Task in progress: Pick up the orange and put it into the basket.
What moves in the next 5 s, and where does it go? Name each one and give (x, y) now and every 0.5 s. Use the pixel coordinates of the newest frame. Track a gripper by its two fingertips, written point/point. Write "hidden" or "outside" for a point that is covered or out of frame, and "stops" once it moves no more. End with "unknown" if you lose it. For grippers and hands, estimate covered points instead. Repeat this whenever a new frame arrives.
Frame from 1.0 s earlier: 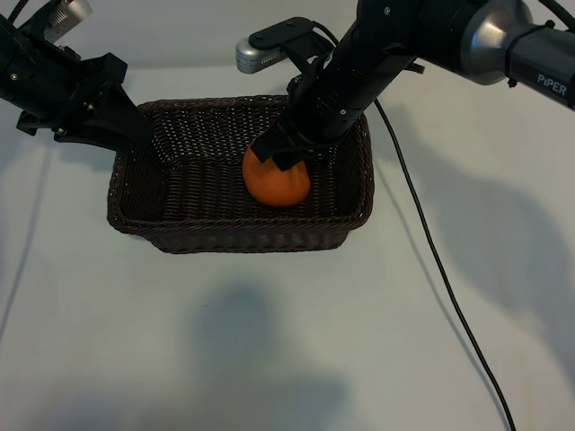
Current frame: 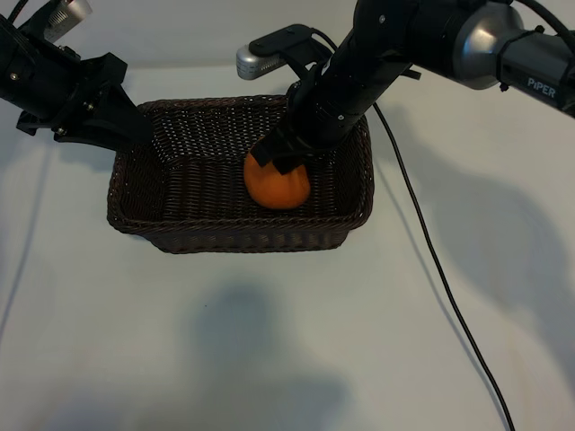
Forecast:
orange: (277, 177) (281, 181) (288, 188) stops
robot's left gripper: (132, 145)/(153, 135) (132, 145)/(153, 135) (132, 145)/(153, 135) (132, 145)/(153, 135) (132, 144)/(153, 135) (132, 144)/(153, 135) (132, 144)/(153, 136) (132, 144)/(153, 136) (133, 143)/(154, 134) (123, 119)/(141, 106) (123, 119)/(141, 106)
robot's right gripper: (277, 167)/(280, 166) (272, 173)/(287, 165) (265, 174)/(292, 160) (286, 148)/(310, 132) (362, 102)/(386, 87) (436, 85)/(458, 71) (461, 120)/(482, 107) (462, 118)/(482, 104) (454, 114)/(475, 102) stops

